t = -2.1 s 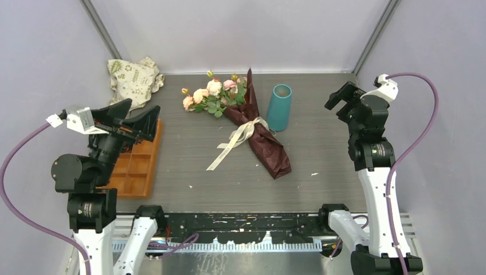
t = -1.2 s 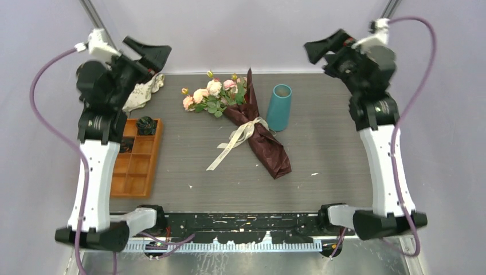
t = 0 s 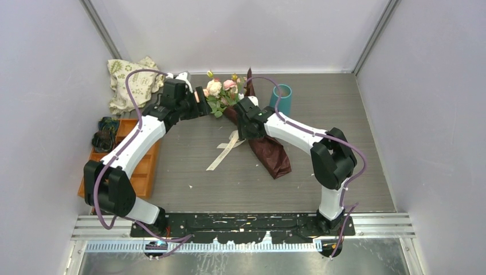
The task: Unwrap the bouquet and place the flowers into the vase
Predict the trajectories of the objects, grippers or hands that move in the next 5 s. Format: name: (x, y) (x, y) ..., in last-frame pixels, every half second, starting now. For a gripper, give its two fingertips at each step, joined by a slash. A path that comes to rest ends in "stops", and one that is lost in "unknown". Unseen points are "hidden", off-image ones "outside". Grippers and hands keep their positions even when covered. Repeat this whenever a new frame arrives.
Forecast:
cream ribbon: (238, 139) (237, 141) (236, 144) (227, 151) (223, 157) (231, 152) (244, 144) (252, 144) (251, 156) stops
maroon and red wrapping paper: (258, 133) (256, 138) (255, 143) (241, 154) (237, 160) (243, 160) (245, 159) (243, 161) (236, 164) stops
bunch of pink roses: (223, 103) (225, 104) (227, 105) (225, 111) (222, 116) (223, 118) (225, 118) (223, 120) (219, 123) stops
robot's left gripper: (196, 113)/(210, 109) (200, 112)/(213, 109) (226, 104)/(231, 103) (236, 112)/(239, 111) (241, 123)/(244, 121) (246, 128)/(248, 127) (249, 128)/(251, 127) (246, 128)/(248, 128) (224, 126)/(230, 125) (215, 155)/(228, 157) (216, 156)/(224, 158)
robot's right gripper: (244, 138)/(254, 136) (251, 135)/(254, 135) (253, 132)/(253, 132) (240, 139)/(240, 139) (239, 145)/(239, 145) (247, 134)/(247, 134) (282, 96)/(282, 96) (324, 102)/(325, 102) (302, 115)/(320, 117) (286, 121)/(304, 122) (281, 124)/(298, 125)

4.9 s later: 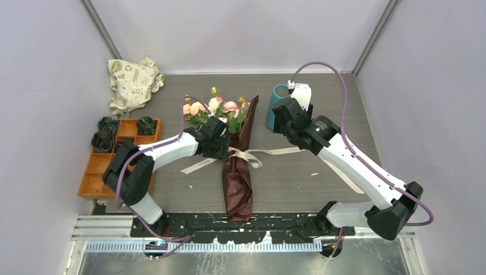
cream ribbon: (254, 156) (254, 156) (254, 156) (254, 156) (256, 153) (251, 152) (240, 143) (230, 140) (226, 148) (237, 153) (242, 153)
robot's left gripper: (215, 156)/(225, 158) (218, 152)/(223, 153) (212, 152)/(221, 156) (223, 145)/(232, 149) (233, 143)/(236, 144) (233, 132)/(234, 132) (227, 129)/(228, 129) (179, 99)/(182, 99) (156, 124)/(173, 121) (221, 148)/(224, 148) (241, 154)/(243, 154)
robot's right gripper: (281, 123)/(298, 124) (277, 127)/(293, 128) (274, 128)/(289, 129) (272, 128)/(288, 129) (271, 129)/(287, 130) (261, 139)/(276, 140) (249, 155)/(264, 155) (248, 161)/(262, 160) (242, 150)/(256, 149) (244, 151)/(257, 149) (249, 150)/(261, 149)

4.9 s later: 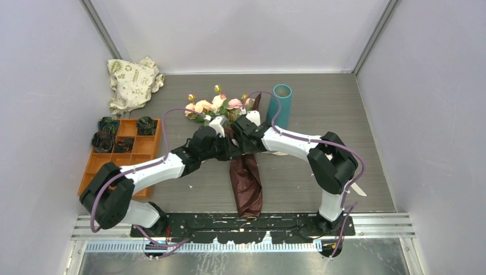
cream ribbon: (241, 153) (248, 153) (248, 153) (253, 153) (257, 154) (258, 154) (258, 154) (258, 154) (256, 153) (247, 152) (249, 154)
maroon and red wrapping paper: (245, 163) (251, 162) (252, 161) (263, 161) (263, 161) (263, 161) (263, 161) (263, 161) (260, 162) (256, 163) (256, 163)
robot's left gripper: (239, 152)/(241, 152) (243, 162)/(244, 162) (232, 158)/(233, 158) (225, 159)/(227, 159) (247, 154)/(253, 158) (248, 149)/(254, 154) (250, 152)/(253, 155) (248, 151)/(249, 152) (235, 150)/(236, 151) (183, 117)/(185, 117) (169, 116)/(177, 116)
robot's right gripper: (247, 150)/(259, 148) (251, 148)/(264, 148) (256, 151)/(269, 151) (267, 150)/(280, 150) (265, 150)/(279, 150) (264, 150)/(278, 150) (263, 149)/(277, 150) (265, 150)/(278, 151) (269, 150)/(282, 151) (271, 152)/(284, 153) (270, 147)/(285, 148)

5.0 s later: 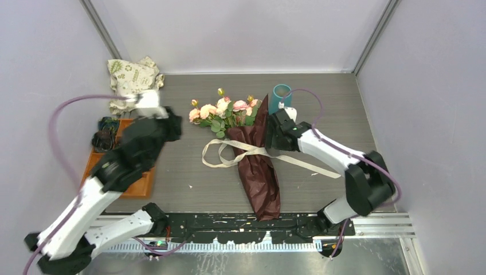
cream ribbon: (249, 154) (249, 154) (249, 154) (249, 154) (238, 146) (220, 134) (198, 143) (183, 150) (184, 155) (180, 173) (184, 176)
robot's left gripper: (174, 117)/(183, 117) (226, 140)/(237, 146) (240, 139)/(249, 143) (242, 143)/(242, 143) (230, 133)/(230, 133) (163, 100)/(164, 100) (139, 115)/(140, 115) (117, 124)/(119, 123) (110, 126)/(112, 125) (84, 138)/(86, 136) (100, 136)/(103, 134)
robot's right gripper: (270, 145)/(285, 147) (277, 129)/(297, 133) (278, 131)/(298, 135) (277, 133)/(298, 136) (275, 134)/(295, 138) (266, 141)/(285, 143) (248, 155)/(267, 153) (252, 154)/(257, 153) (251, 151)/(266, 149) (262, 150)/(277, 148) (289, 142)/(304, 142)

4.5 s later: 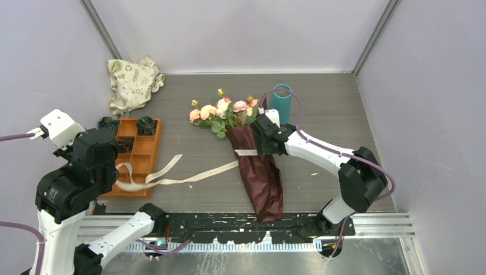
cream ribbon: (179, 174) (184, 176) (188, 179) (191, 181) (189, 182) (188, 182) (188, 182) (185, 183) stops
maroon and red wrapping paper: (257, 164) (258, 164) (259, 165) (257, 166) (248, 170) (247, 169) (243, 170) (242, 171) (243, 171) (248, 170) (257, 167)
robot's left gripper: (83, 138)/(86, 137) (104, 135)/(107, 133) (144, 127)/(149, 125) (147, 130)/(152, 128) (139, 132)/(145, 130) (150, 134)/(155, 132) (166, 136)/(169, 135) (185, 153)/(186, 153) (203, 159)/(203, 159) (209, 155)/(209, 155) (208, 151)/(209, 151)
robot's right gripper: (265, 150)/(280, 148) (288, 141)/(304, 142) (255, 153)/(270, 153) (250, 161)/(250, 161) (213, 180)/(219, 177) (212, 179)/(226, 172) (232, 169)/(248, 162) (238, 180)/(247, 175) (261, 162)/(261, 162) (310, 161)/(310, 161) (327, 159)/(327, 159)

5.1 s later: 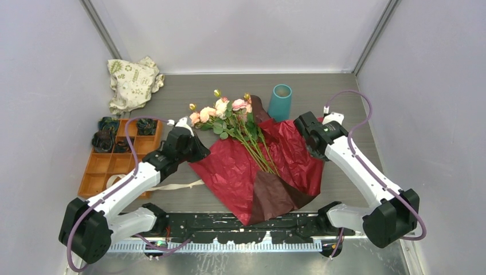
cream ribbon: (182, 184) (182, 184) (182, 184) (182, 184) (182, 184) (177, 183) (166, 180) (163, 178) (164, 176) stops
maroon and red wrapping paper: (259, 166) (263, 166) (267, 166) (266, 165) (265, 164) (258, 162) (244, 156) (231, 140) (240, 144) (245, 143) (245, 148)
bunch of pink roses: (231, 125) (231, 125) (231, 125) (231, 125) (231, 125) (231, 118) (232, 104) (216, 94) (218, 98) stops
robot's left gripper: (208, 152)/(209, 151) (208, 154)/(209, 153) (214, 160)/(214, 160) (211, 160)/(211, 160) (212, 160)/(213, 159) (211, 158)/(211, 158) (195, 155)/(196, 155) (198, 156)/(198, 156) (212, 153)/(212, 153) (217, 154)/(217, 153) (217, 153)/(217, 153)
robot's right gripper: (328, 157)/(328, 157) (330, 157)/(336, 160) (317, 128)/(330, 133) (253, 146)/(268, 144) (259, 159)/(275, 157) (256, 161)/(260, 161) (240, 150)/(241, 150) (223, 134)/(226, 134) (227, 134)/(239, 131) (248, 154)/(260, 152) (250, 176)/(262, 172)

